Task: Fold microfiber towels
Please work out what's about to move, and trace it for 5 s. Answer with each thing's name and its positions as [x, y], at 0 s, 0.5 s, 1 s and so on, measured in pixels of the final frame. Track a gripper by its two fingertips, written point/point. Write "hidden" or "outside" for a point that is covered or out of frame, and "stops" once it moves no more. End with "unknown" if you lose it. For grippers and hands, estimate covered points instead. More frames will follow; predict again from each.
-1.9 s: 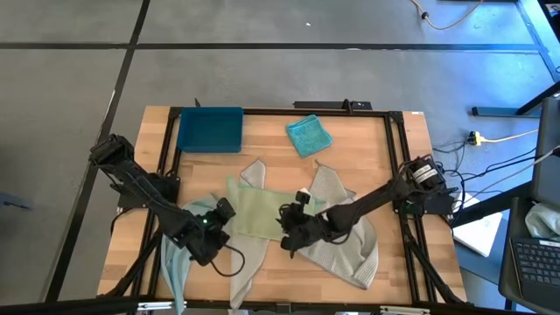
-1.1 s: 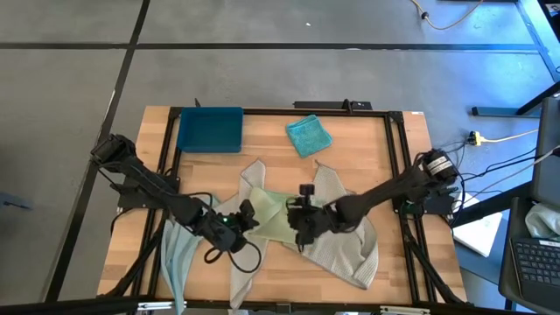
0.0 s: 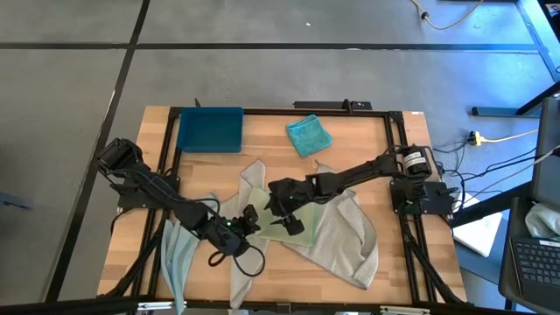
light green microfiber towel: [280, 216] [280, 216] [282, 217] [285, 217] [287, 217] [289, 218] stops
robot's left gripper: [260, 229]/[260, 229] [260, 227]/[260, 227] [264, 227]/[264, 227] [273, 228]/[273, 228] [280, 231]/[280, 231] [295, 230]/[295, 230] [298, 240]/[298, 240] [302, 231]/[301, 234] [302, 234]/[301, 238] [305, 225]/[302, 234] [295, 201]/[293, 211]
robot's right gripper: [271, 226]/[265, 213] [274, 226]/[269, 216] [276, 210]/[275, 210] [287, 211]/[287, 211] [289, 205]/[289, 204] [303, 204]/[302, 203] [310, 208]/[308, 205] [311, 202]/[307, 195] [316, 199]/[312, 192] [314, 201]/[311, 193] [320, 216]/[318, 207]

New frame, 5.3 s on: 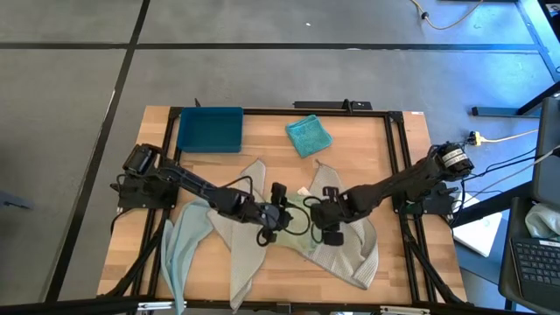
light green microfiber towel: [291, 221] [291, 221] [291, 221] [291, 221] [291, 221] [292, 218] [293, 215] stops
robot's left gripper: [295, 206]/[293, 217] [294, 208]/[291, 219] [282, 204]/[280, 214] [263, 233]/[261, 244] [264, 227]/[260, 236] [265, 224]/[260, 232] [267, 219]/[263, 225] [268, 216]/[264, 222] [275, 213]/[271, 220] [266, 209]/[262, 216] [260, 203]/[254, 208]
robot's right gripper: [320, 223]/[320, 214] [321, 220]/[323, 212] [316, 232]/[317, 223] [307, 239]/[306, 230] [302, 249]/[301, 240] [304, 251]/[302, 242] [302, 246]/[301, 237] [295, 250]/[294, 240] [291, 237]/[291, 225] stops

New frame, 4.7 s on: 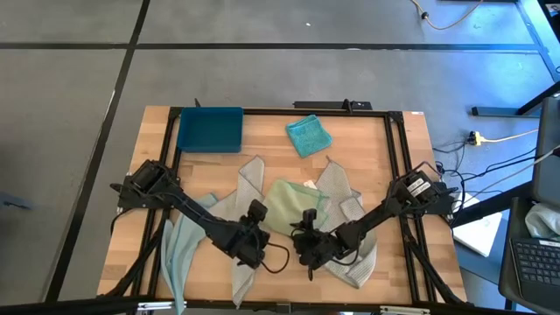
light green microfiber towel: [294, 210] [296, 214] [297, 219] [301, 224] [302, 225] [302, 226] [303, 226] [304, 226] [305, 226] [301, 218] [277, 177]
long gray waffle towel: [242, 225] [242, 226] [241, 226] [231, 229] [228, 230] [228, 230] [231, 230] [233, 229] [236, 228] stops
robot's left gripper: [266, 208]/[262, 215] [258, 194]/[253, 200] [261, 203]/[255, 210] [252, 210]/[247, 216] [276, 232]/[275, 242] [270, 225]/[275, 229] [271, 225]/[278, 229] [281, 230]/[288, 234] [289, 228]/[291, 230] [291, 222]/[291, 222] [274, 171]/[274, 171]
robot's right gripper: [291, 233]/[291, 224] [292, 233]/[292, 226] [301, 245]/[301, 239] [308, 250]/[308, 244] [307, 254]/[308, 246] [316, 237]/[318, 231] [318, 234]/[320, 227] [323, 248]/[325, 241] stops

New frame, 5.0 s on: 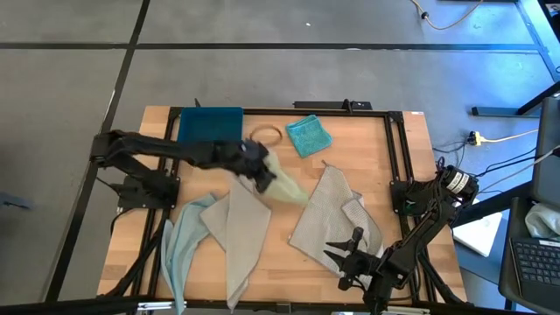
light green microfiber towel: [278, 180] [253, 127] [228, 126] [222, 127] [217, 128] stops
robot's left gripper: [276, 175]/[276, 175] [250, 122]/[250, 122] [216, 119]/[216, 119] [206, 123]/[206, 123] [202, 124]/[202, 124] [199, 126]/[204, 129] [194, 117]/[202, 122] [214, 118]/[220, 124] [235, 137]/[239, 145] [231, 155]/[235, 164] [230, 148]/[234, 157]
robot's right gripper: [325, 251]/[326, 244] [323, 249]/[325, 242] [322, 247]/[324, 240] [322, 249]/[324, 242] [321, 248]/[323, 241] [321, 248]/[323, 241] [321, 248]/[323, 241] [313, 234]/[316, 227] [312, 178]/[314, 167] [313, 154]/[311, 144] [313, 156]/[311, 146]

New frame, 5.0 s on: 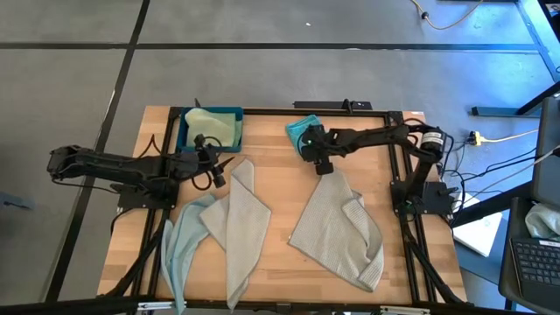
turquoise microfiber towel: [308, 136] [306, 135] [288, 148] [275, 155] [273, 157] [273, 157] [271, 155] [264, 145] [250, 135] [223, 125] [215, 124]
robot's left gripper: [230, 148]/[234, 157] [232, 146]/[237, 155] [240, 151]/[242, 161] [253, 166]/[252, 176] [268, 158]/[268, 170] [272, 159]/[271, 170] [274, 155]/[275, 164] [273, 156]/[273, 156] [241, 121]/[241, 122] [222, 124]/[222, 124] [210, 124]/[210, 124]
robot's right gripper: [313, 156]/[311, 146] [309, 154]/[308, 150] [292, 161]/[292, 161] [279, 165]/[279, 165] [278, 165]/[278, 164] [277, 164]/[277, 164] [278, 165]/[278, 165] [279, 166]/[277, 159] [289, 162]/[287, 150] [287, 163]/[285, 151] [285, 158]/[283, 146]

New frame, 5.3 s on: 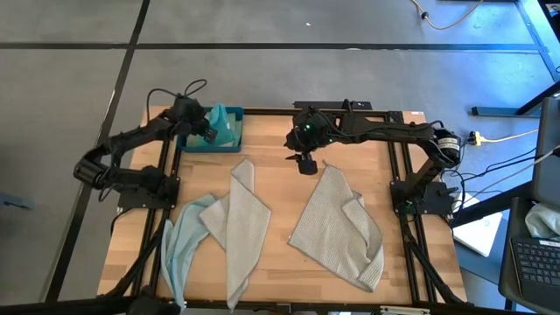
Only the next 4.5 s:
robot's left gripper: [210, 125]/[210, 125] [207, 121]/[208, 122] [202, 109]/[206, 113] [217, 104]/[221, 109] [206, 110]/[210, 114] [216, 107]/[220, 111] [233, 158]/[234, 164] [241, 179]/[242, 185] [258, 189]/[258, 196] [261, 207]/[260, 214]
robot's right gripper: [286, 159]/[285, 147] [289, 161]/[287, 149] [289, 164]/[287, 152] [286, 170]/[283, 158] [288, 183]/[285, 171] [288, 183]/[285, 171] [278, 202]/[276, 192] [293, 217]/[293, 207] [322, 223]/[325, 214] [313, 250]/[316, 241]

